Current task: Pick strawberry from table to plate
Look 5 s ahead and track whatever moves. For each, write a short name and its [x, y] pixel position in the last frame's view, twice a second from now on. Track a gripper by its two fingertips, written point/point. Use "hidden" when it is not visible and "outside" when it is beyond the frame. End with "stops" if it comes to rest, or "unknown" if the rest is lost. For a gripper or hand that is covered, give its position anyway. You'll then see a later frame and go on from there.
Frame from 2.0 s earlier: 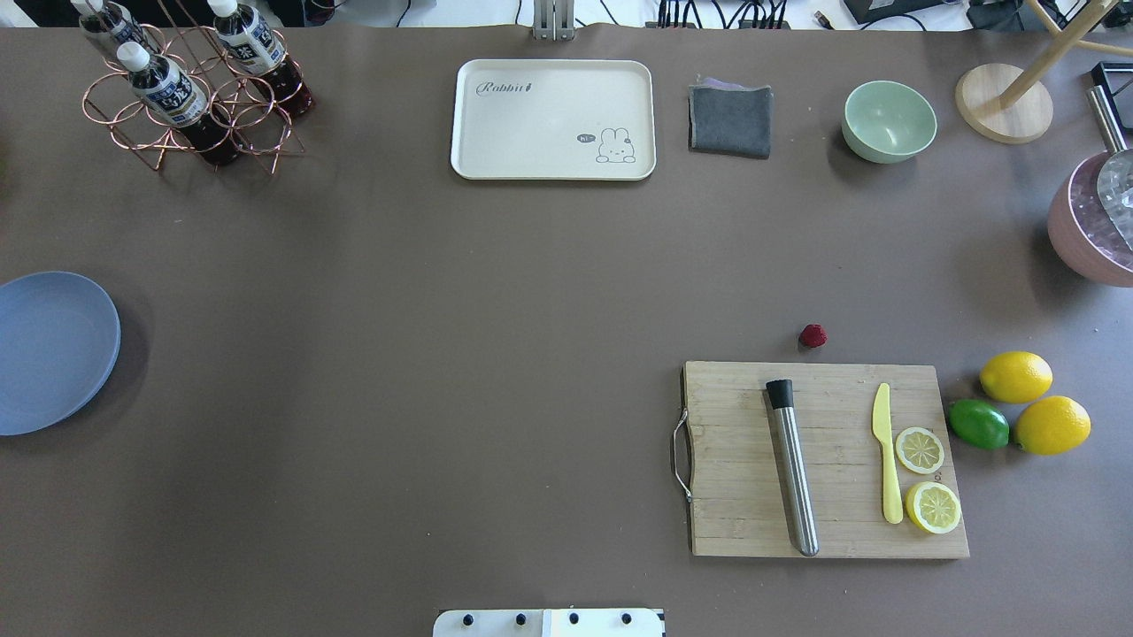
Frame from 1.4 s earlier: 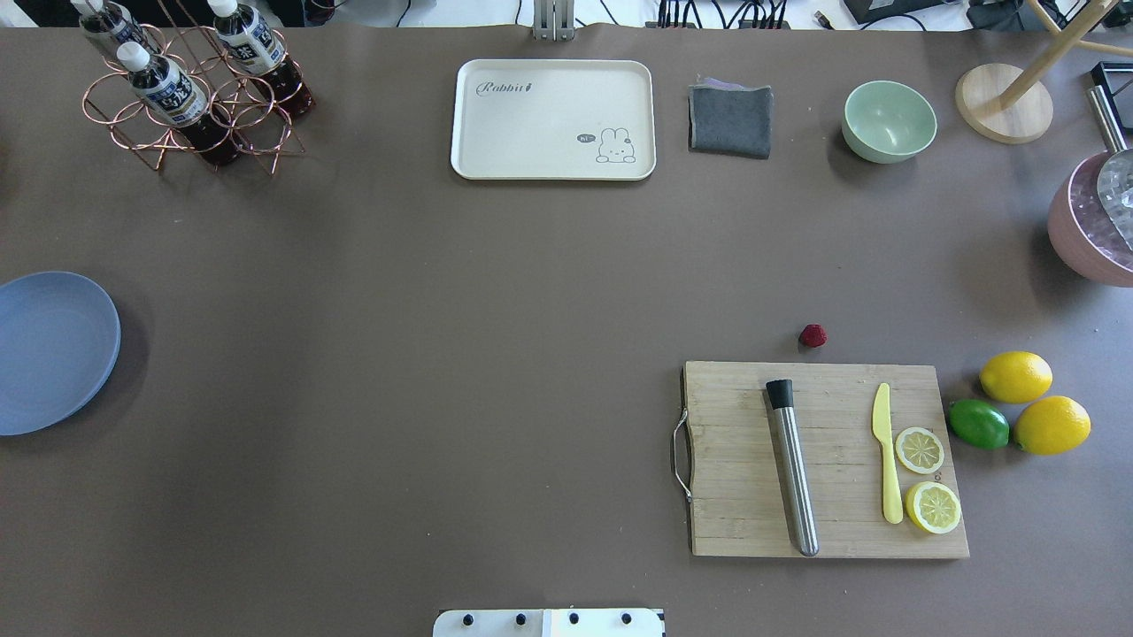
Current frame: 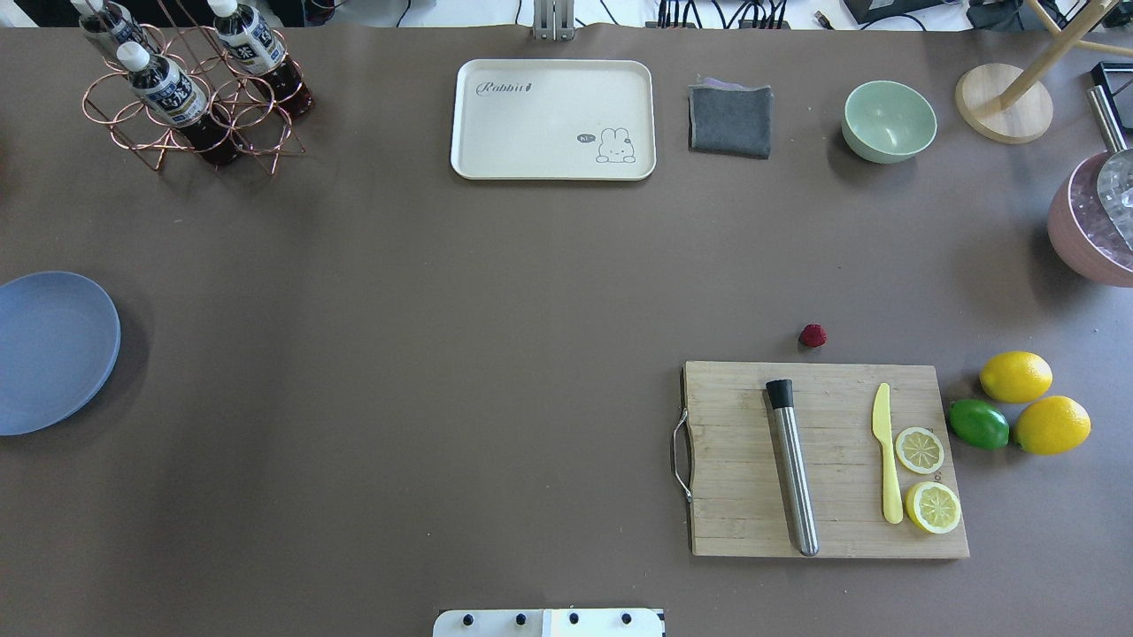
blue plate: [28, 352] [28, 352] [28, 352] [28, 352] [28, 352] [28, 352] [28, 352] [28, 351] [27, 347] [70, 339] [131, 298]
robot's left gripper: outside outside outside outside outside outside outside outside outside outside [44, 292]/[46, 291]

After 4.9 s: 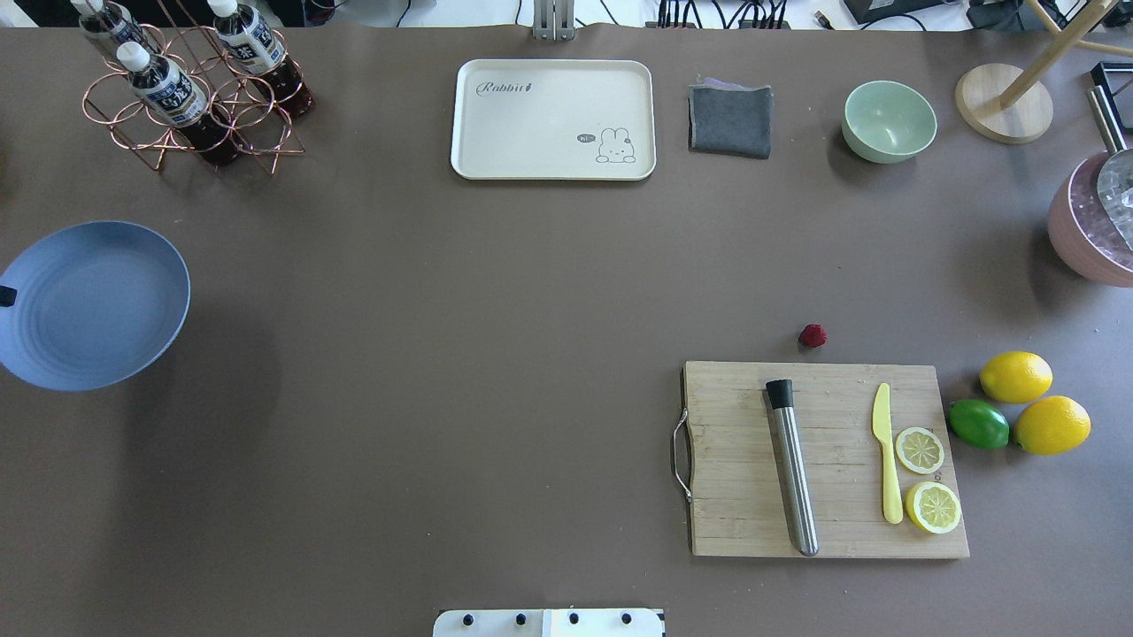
blue plate: [90, 304] [234, 285] [382, 274] [444, 307] [506, 339] [543, 358] stops
red strawberry: [813, 336] [813, 336] [813, 336] [813, 336] [813, 336] [813, 336] [813, 336] [813, 331] [790, 304] [706, 307] [627, 328]
robot's left gripper: [17, 299]/[20, 299] [147, 296]/[150, 295] [296, 293]/[299, 292] [411, 345]/[414, 344] [454, 370]/[456, 368] [461, 375]/[464, 374] [462, 375]/[466, 374] [448, 380]/[481, 367] [407, 348]/[468, 325] [296, 280]/[361, 264] [158, 241]/[226, 238]
robot's right gripper: outside [1042, 251]/[1102, 242] [917, 245]/[981, 240] [817, 281]/[879, 276] [795, 316]/[856, 309] [785, 335]/[846, 326] [787, 337]/[831, 330] [795, 335]/[815, 331] [781, 304]/[802, 302] [685, 299]/[709, 299] [600, 329]/[624, 330]

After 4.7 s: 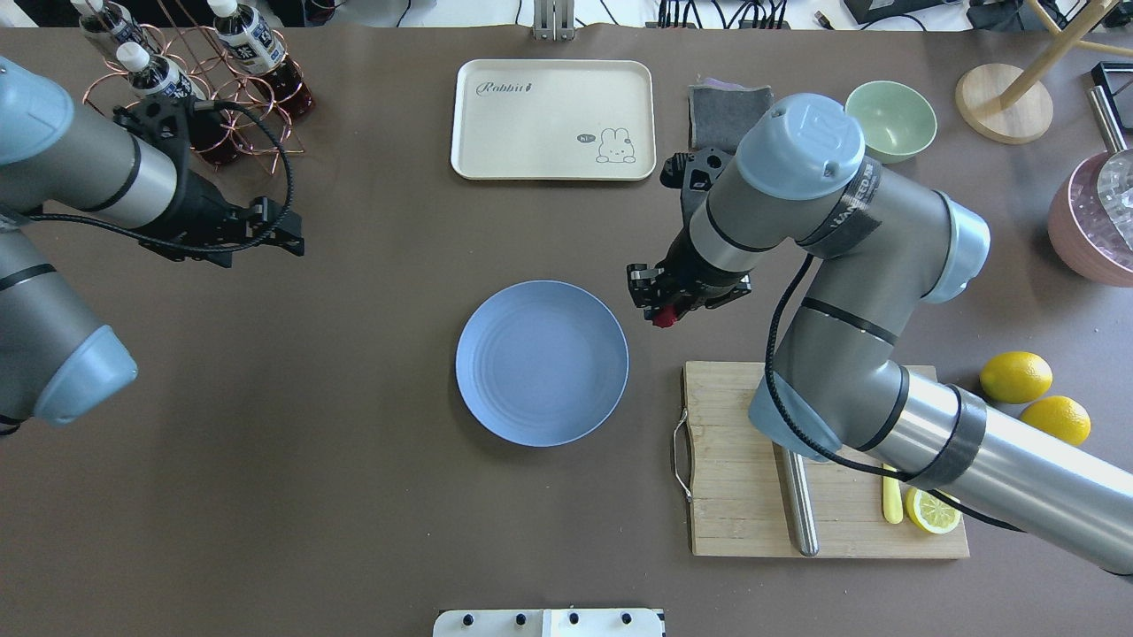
red strawberry: [664, 315] [600, 338] [552, 355] stops
robot's left gripper: [231, 258]/[297, 248] [112, 234]/[181, 234] [78, 237]/[146, 238] [76, 238]/[144, 239] [76, 237]/[144, 239] [73, 235]/[142, 237] [22, 211]/[93, 214] outside outside outside outside
robot's right gripper: [646, 314]/[670, 314] [566, 338]/[590, 339] [537, 353]/[560, 354] [531, 356]/[553, 356] [530, 358]/[559, 359] [508, 332]/[573, 336] [699, 208]/[771, 215] [1036, 190]/[1101, 177] outside outside outside

